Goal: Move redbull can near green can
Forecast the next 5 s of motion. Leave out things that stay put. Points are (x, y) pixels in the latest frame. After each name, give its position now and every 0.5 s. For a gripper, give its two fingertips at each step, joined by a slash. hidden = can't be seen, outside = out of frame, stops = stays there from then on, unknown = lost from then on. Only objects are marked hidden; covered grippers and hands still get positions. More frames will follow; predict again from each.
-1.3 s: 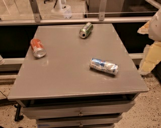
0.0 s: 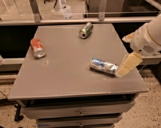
blue and silver Red Bull can: (104, 66) (104, 66) (104, 66) (104, 61) (106, 50) (113, 41) (114, 38) (109, 36) (105, 32) (100, 31) (98, 32)
green soda can: (86, 30) (86, 30) (86, 30) (86, 30) (86, 30) (86, 30) (86, 30) (86, 30) (86, 30) (86, 30) (82, 29)
robot gripper with yellow fingers: (118, 75)/(123, 39) (108, 76)/(116, 46) (103, 76)/(110, 54) (103, 68)/(106, 56) (106, 56)/(108, 47) (112, 47)/(115, 38) (113, 45)/(116, 35) (108, 42)/(111, 33) (104, 38)/(106, 30) (99, 37)/(101, 29) (97, 37)/(99, 29)

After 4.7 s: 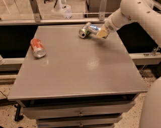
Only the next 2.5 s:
blue and silver Red Bull can: (98, 31) (97, 32) (97, 32) (98, 35) (98, 36) (97, 37)
green soda can: (85, 30) (81, 29) (77, 27) (77, 27) (79, 28) (81, 29)
robot gripper with yellow fingers: (98, 37)/(100, 29) (97, 37)/(99, 29) (96, 37)/(98, 29) (93, 42)/(101, 24) (91, 43)/(102, 22) (91, 42)/(101, 21)

